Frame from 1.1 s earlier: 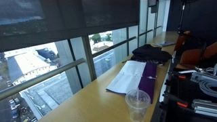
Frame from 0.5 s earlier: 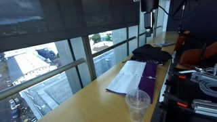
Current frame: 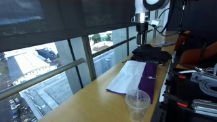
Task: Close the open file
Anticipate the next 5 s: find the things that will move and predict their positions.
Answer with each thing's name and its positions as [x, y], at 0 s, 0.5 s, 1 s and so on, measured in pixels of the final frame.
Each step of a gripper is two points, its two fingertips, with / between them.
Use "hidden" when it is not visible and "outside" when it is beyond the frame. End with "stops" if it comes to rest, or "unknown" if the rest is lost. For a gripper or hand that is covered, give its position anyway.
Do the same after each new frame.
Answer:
purple folder with white pages: [135, 79] [135, 79] [135, 79] [135, 79] [135, 79] [135, 79] [135, 79] [134, 80] [134, 81] [135, 74] [136, 67]
gripper: [143, 46]/[140, 49] [135, 52]/[132, 55] [134, 52]/[131, 54] [135, 55]/[132, 57] [135, 59]/[132, 61] [135, 60]/[132, 62] [135, 61]/[132, 62] [133, 62]/[132, 63] [132, 63]/[132, 63] [130, 58]/[130, 58] [130, 44]/[130, 44]

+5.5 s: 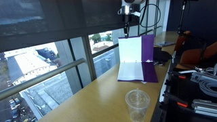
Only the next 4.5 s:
purple folder with white pages: [137, 59] [140, 64] [139, 62] [137, 62] [136, 65] [136, 70] [137, 76] stops
gripper: [127, 38]/[127, 38] [129, 43]/[129, 43] [127, 42]/[127, 42] [127, 45]/[127, 45] [123, 47]/[123, 48] [121, 46]/[121, 50] [126, 42]/[124, 46] [138, 39]/[134, 42] [144, 40]/[140, 44] unknown

